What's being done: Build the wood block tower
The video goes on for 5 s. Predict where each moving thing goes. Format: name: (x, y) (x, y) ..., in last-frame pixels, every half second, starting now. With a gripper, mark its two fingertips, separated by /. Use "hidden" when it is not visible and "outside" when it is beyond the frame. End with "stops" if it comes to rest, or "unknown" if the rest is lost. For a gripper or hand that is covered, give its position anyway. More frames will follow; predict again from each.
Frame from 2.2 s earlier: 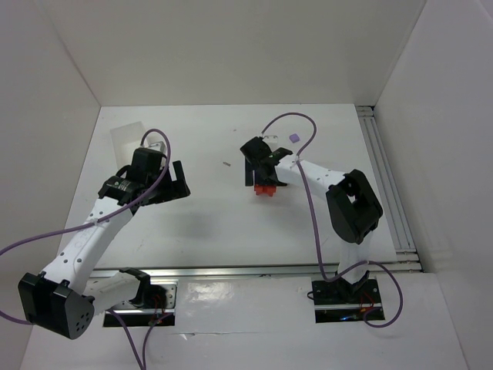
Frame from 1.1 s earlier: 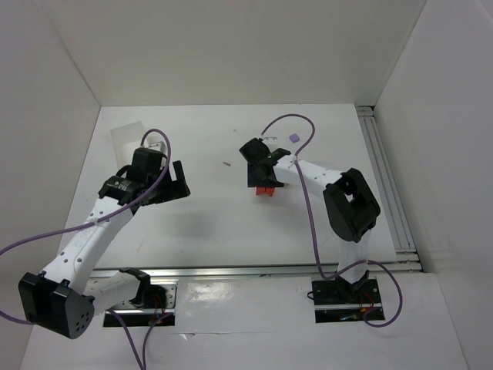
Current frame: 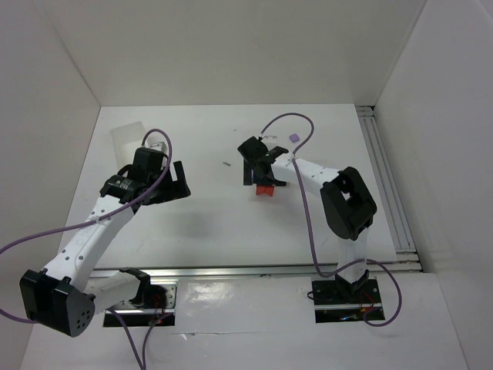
robot's left gripper: (165, 197)/(189, 191) (164, 197)/(188, 191) (164, 197)/(188, 192) (165, 195)/(189, 190) (164, 194)/(188, 189) (163, 194)/(188, 188) (163, 195)/(188, 190) (165, 196)/(189, 191) (166, 196)/(190, 191) (168, 178)/(193, 175) (170, 186)/(194, 183)
robot's right gripper: (253, 183)/(277, 183) (260, 147)/(284, 150) (284, 143)/(304, 148) (284, 151)/(304, 156) (280, 169)/(300, 172) (281, 179)/(301, 181) (299, 177)/(320, 183) (285, 169)/(307, 174) (285, 174)/(301, 177) (283, 160)/(299, 163) (258, 171)/(275, 172)

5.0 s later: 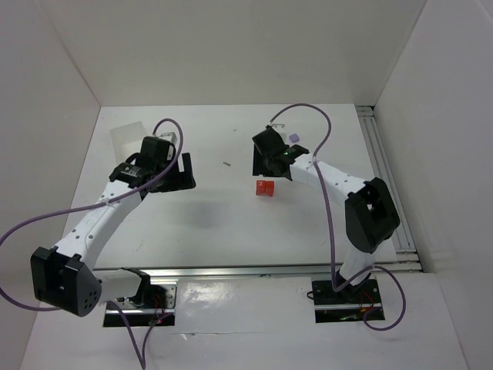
robot's right gripper: (259, 171)/(276, 171) (258, 177)/(275, 178) (257, 179)/(273, 180) (257, 179)/(274, 180) (257, 180)/(274, 181) (257, 182)/(274, 183) (255, 183)/(277, 183) (257, 184)/(276, 184) (257, 185)/(275, 185) (257, 187)/(275, 186) (253, 185)/(277, 185)

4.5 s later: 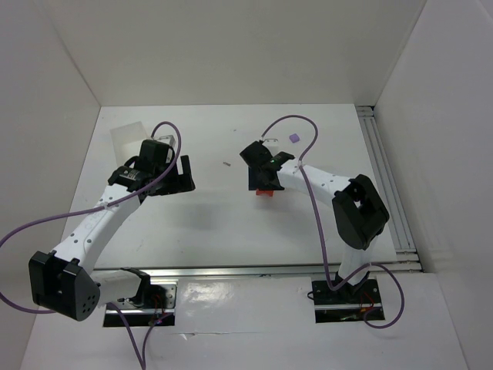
robot's right gripper: (257, 187)/(275, 187) (253, 185)/(277, 185) (255, 184)/(274, 185) (255, 182)/(274, 183) (256, 182)/(276, 182) (256, 183)/(276, 184) (257, 182)/(274, 183) (255, 182)/(276, 183) (250, 161)/(275, 163) (281, 145)/(301, 149) (274, 156)/(292, 153)

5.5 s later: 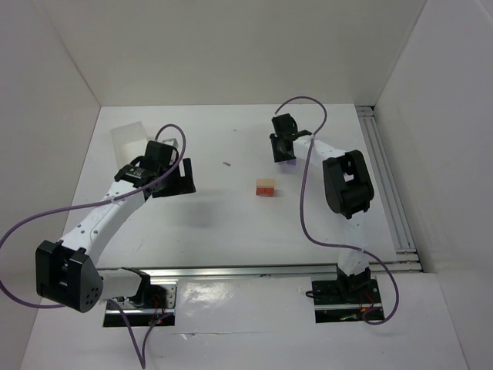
purple trapezoid block: (282, 160) (300, 179) (311, 208) (312, 205) (313, 199) (313, 194) (318, 194) (320, 191) stops
robot's right gripper: (279, 159)/(285, 158) (296, 150)/(305, 150) (306, 210)/(315, 211) (304, 211)/(313, 212) (308, 198)/(319, 200) (305, 189)/(326, 193) (309, 195)/(329, 199) (326, 192)/(346, 198) (312, 185)/(333, 191) (312, 188)/(329, 193) (313, 188)/(328, 192)

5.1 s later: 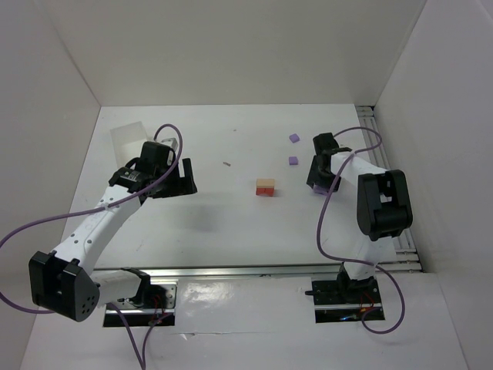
purple trapezoid block: (321, 189) (321, 188) (320, 187) (290, 175) (268, 177) (264, 177) stops
robot's right gripper: (313, 187)/(328, 191) (314, 185)/(327, 189) (316, 185)/(326, 188) (289, 159)/(301, 161) (264, 176)/(276, 177) (259, 175)/(270, 176) (260, 177)/(272, 178) stops

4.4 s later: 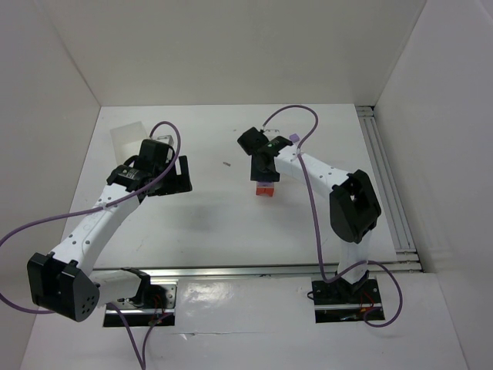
robot's right gripper: (260, 179)/(271, 180) (260, 179)/(271, 180) (256, 178)/(275, 179) (256, 154)/(281, 158) (289, 152)/(310, 156) (291, 162)/(305, 164) (293, 161)/(302, 162) (289, 153)/(297, 154) (269, 170)/(278, 170) (265, 177)/(274, 178) (262, 176)/(270, 177)

